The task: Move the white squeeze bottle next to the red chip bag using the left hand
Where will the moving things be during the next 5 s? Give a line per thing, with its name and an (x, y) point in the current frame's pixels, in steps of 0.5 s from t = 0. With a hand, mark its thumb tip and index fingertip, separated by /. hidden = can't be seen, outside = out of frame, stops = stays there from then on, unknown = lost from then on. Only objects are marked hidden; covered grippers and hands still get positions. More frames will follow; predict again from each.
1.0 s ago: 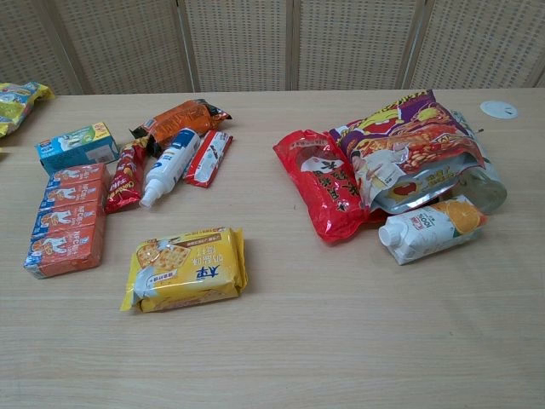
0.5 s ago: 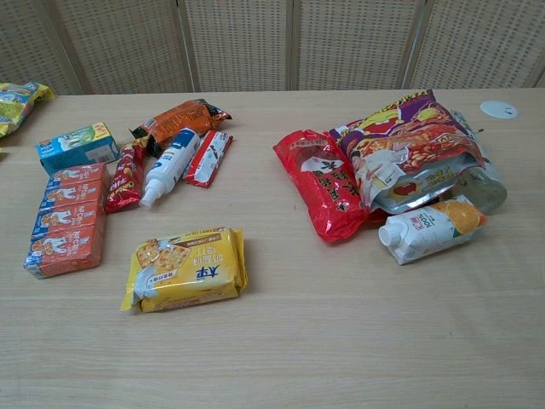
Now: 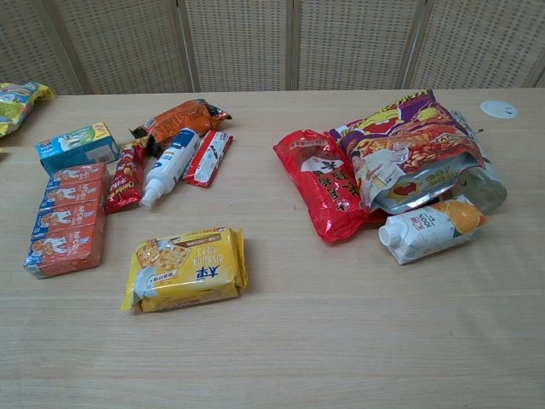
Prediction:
white squeeze bottle with blue label: (171, 165) (171, 165) (172, 165) (189, 160) (222, 159) (239, 161) (231, 164) (238, 164) (238, 169) (240, 157) (245, 132)
red and white snack packet: (209, 158) (209, 158) (209, 158) (219, 157) (249, 152) (261, 148) stops
left robot hand: outside (110, 164)/(134, 124) (138, 174)/(158, 136) (171, 184)/(189, 148) (204, 175)/(222, 136) (219, 154)/(240, 108) (190, 159)/(236, 123) (205, 176)/(250, 145) (214, 181)/(251, 154) (221, 170)/(251, 141) (232, 150)/(256, 113)

